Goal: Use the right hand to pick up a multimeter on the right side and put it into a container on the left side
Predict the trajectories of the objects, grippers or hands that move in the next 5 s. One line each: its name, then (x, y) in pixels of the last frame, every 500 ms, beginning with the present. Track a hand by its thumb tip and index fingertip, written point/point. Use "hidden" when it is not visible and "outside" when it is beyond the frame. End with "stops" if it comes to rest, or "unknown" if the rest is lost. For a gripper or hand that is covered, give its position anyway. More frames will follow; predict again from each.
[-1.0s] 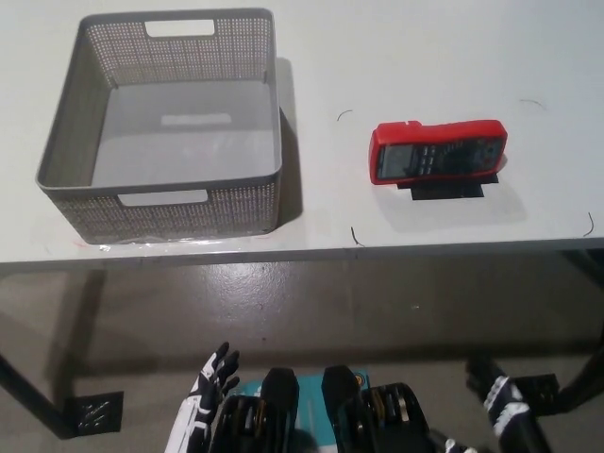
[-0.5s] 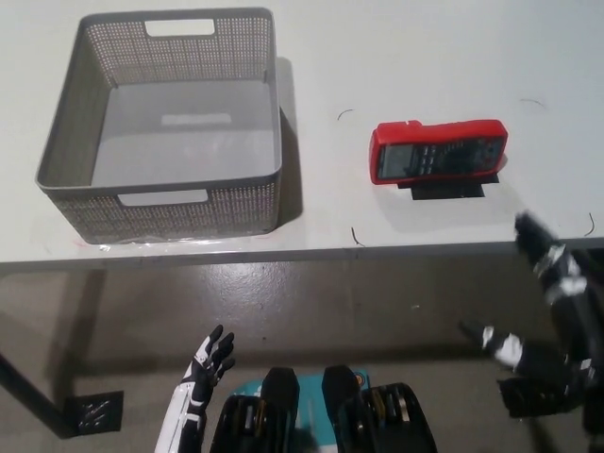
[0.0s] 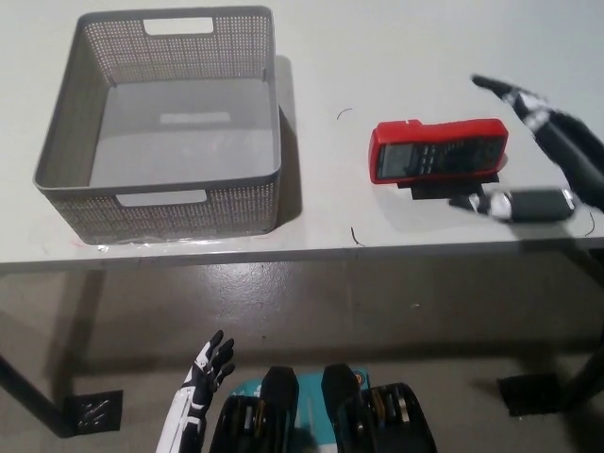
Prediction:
red multimeter: (439, 151) (439, 151) (439, 151) (439, 151) (434, 143) (457, 138) (477, 126) (428, 104) (315, 17) (286, 2) (266, 59)
left robot hand: (233, 366)/(222, 331) (232, 369)/(221, 334) (229, 370)/(218, 335) (232, 371)/(221, 336) (231, 370)/(221, 335) (231, 374)/(221, 339) (230, 380)/(220, 344) (230, 389)/(220, 354) (233, 396)/(224, 361) (242, 399)/(236, 365) (257, 399)/(255, 366)
right robot hand: (450, 201)/(473, 78) (411, 169)/(419, 72) (422, 180)/(423, 108) (429, 182)/(433, 117) (425, 165)/(439, 116) (444, 144)/(471, 118) (469, 122)/(496, 123) (430, 92)/(455, 93) (326, 0)/(344, 0) (288, 0)/(313, 0) (255, 59)/(286, 43)

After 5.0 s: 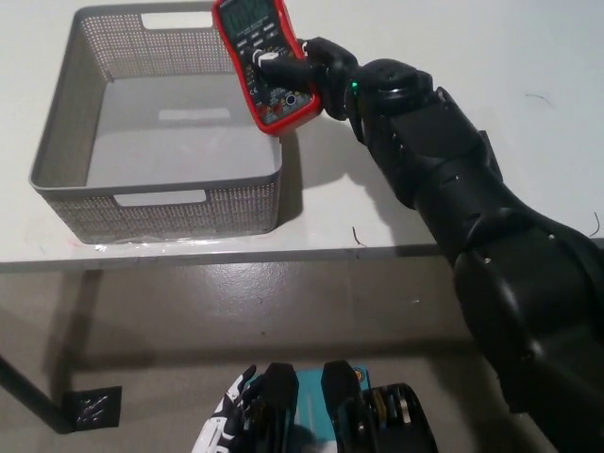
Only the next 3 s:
red multimeter: (266, 59) (275, 38) (203, 98) (197, 107) (230, 109) stops
left robot hand: (257, 399)/(255, 366) (264, 398)/(263, 364) (294, 396)/(295, 361) (312, 396)/(315, 360) (310, 397)/(312, 361) (303, 394)/(305, 359) (290, 386)/(290, 353)
right robot hand: (255, 59)/(286, 43) (280, 17)/(298, 19) outside outside outside (532, 207)/(534, 129) (548, 388)/(553, 293)

